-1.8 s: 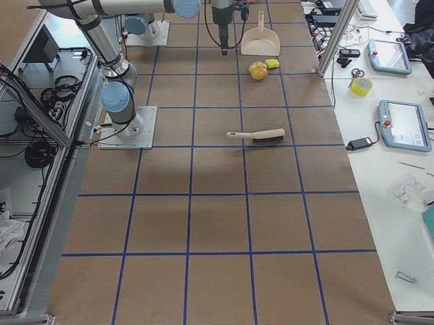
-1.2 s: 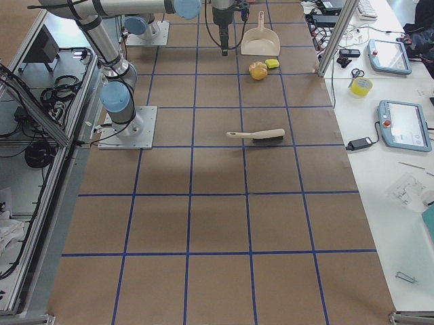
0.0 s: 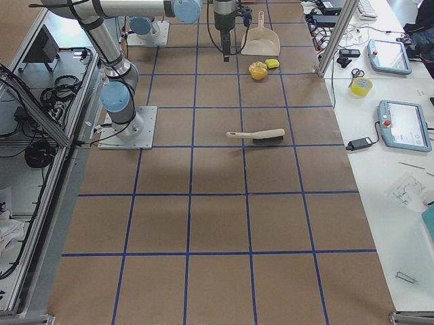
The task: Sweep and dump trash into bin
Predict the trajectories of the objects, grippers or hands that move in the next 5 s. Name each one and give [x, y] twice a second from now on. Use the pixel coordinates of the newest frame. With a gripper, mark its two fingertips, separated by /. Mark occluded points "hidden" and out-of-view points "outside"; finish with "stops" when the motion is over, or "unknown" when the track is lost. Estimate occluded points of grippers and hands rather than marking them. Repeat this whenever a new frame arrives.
beige hand brush: [260, 136] [260, 136] [260, 136] [260, 136] [260, 136] [260, 136] [261, 134] [262, 132] [266, 123] [262, 110] [257, 96]
robot's left gripper: outside outside/[233, 3] [256, 7]/[242, 9] [266, 10]/[253, 11] [265, 15]/[252, 15] [267, 15]/[254, 16] [269, 16]/[256, 16] [267, 18]/[255, 19] [265, 20]/[255, 20] stops
robot's right gripper: [226, 55]/[229, 68] [229, 74]/[234, 88] [236, 98]/[242, 114] [238, 116]/[243, 131] [236, 125]/[241, 140] [235, 128]/[239, 143] [235, 133]/[237, 141] [237, 134]/[238, 139] [242, 125]/[242, 129] [238, 110]/[239, 114] [234, 94]/[235, 98]

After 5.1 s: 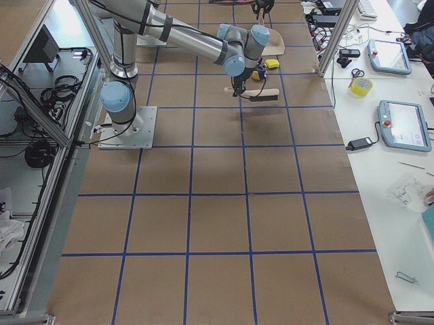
beige hand brush: [256, 94] [254, 87] [252, 79] [250, 72] [252, 62] [255, 52] [252, 42] [250, 35] [258, 44] [265, 51] [270, 55]
round orange food item: [259, 72] [260, 71] [260, 70] [260, 69] hidden hidden hidden [267, 45] stops
golden bread piece: [257, 66] [257, 66] [257, 66] [257, 66] hidden hidden hidden [255, 51] stops
robot's right gripper: [233, 91]/[234, 95] [229, 80]/[229, 84] [229, 73]/[228, 76] [229, 69]/[228, 72] [230, 59]/[230, 62] [233, 46]/[232, 49] [232, 33]/[230, 36] [231, 27]/[229, 31] [236, 36]/[235, 39] [243, 49]/[243, 52] [248, 56]/[248, 59]

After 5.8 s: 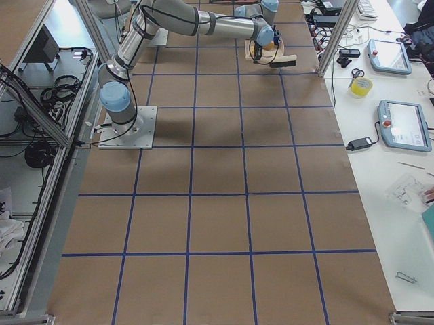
beige hand brush: [277, 60] [279, 60] [271, 55] [263, 50] [259, 50] [255, 49] [259, 53] [264, 58] [266, 77] [267, 98] [268, 118]
yellow sponge: hidden hidden hidden [275, 47] [275, 47] [274, 47] [274, 43] [275, 39] hidden hidden hidden
round orange food item: [267, 44] [267, 44] [267, 43] [266, 42] [266, 42] [265, 41] [265, 38] [266, 34] hidden hidden hidden
golden bread piece: [255, 51] [255, 51] [255, 50] [255, 49] [255, 47] [256, 46] [256, 43] [257, 40] hidden hidden hidden
robot's left gripper: [263, 21]/[259, 21] [263, 21]/[259, 21] [263, 21]/[259, 21] [263, 21]/[259, 21] [264, 20]/[259, 21] [264, 20]/[259, 21] [264, 20]/[259, 20] [264, 16]/[259, 16] [260, 4]/[256, 4] outside outside
robot's right gripper: [256, 60]/[256, 64] [257, 61]/[257, 64] [250, 55]/[250, 58] [242, 46]/[242, 49] [239, 41]/[238, 44] [235, 45]/[235, 48] [237, 45]/[236, 48] [241, 51]/[240, 54] [242, 72]/[242, 75] [243, 100]/[243, 103] [243, 114]/[244, 117]

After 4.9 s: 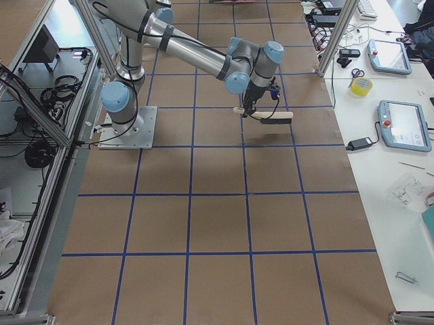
beige hand brush: [269, 116] [267, 126] [266, 132] [264, 135] [261, 135] stops
robot's right gripper: [243, 112]/[244, 116] [242, 124]/[242, 128] [240, 131]/[240, 135] [240, 131]/[240, 136] [241, 127]/[242, 137] [246, 99]/[248, 113] [249, 66]/[252, 78] [246, 52]/[249, 64] [243, 47]/[246, 59] [240, 44]/[243, 56] [227, 45]/[230, 57]

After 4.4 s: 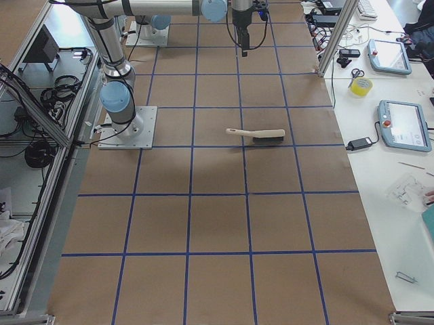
beige dustpan: hidden hidden hidden hidden hidden [271, 14] [271, 30] [267, 38] [262, 39] stops
robot's left gripper: outside outside outside outside outside outside [269, 10]/[264, 10] [268, 18]/[263, 18] [264, 18]/[259, 17] stops
robot's right gripper: [241, 45]/[245, 57] [230, 44]/[233, 56] [223, 47]/[225, 59] [225, 45]/[227, 57] [225, 44]/[228, 56] [224, 45]/[227, 57] [221, 47]/[224, 59] stops

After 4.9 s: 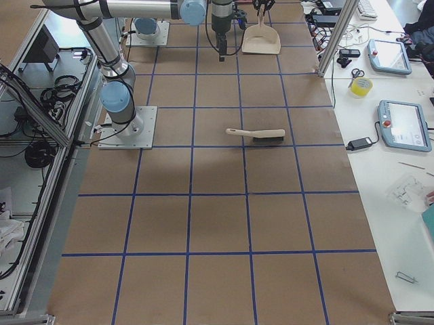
robot's left gripper: [263, 17]/[258, 17] [264, 18]/[258, 18] [265, 16]/[256, 16] [260, 4]/[251, 4] outside outside outside outside stops

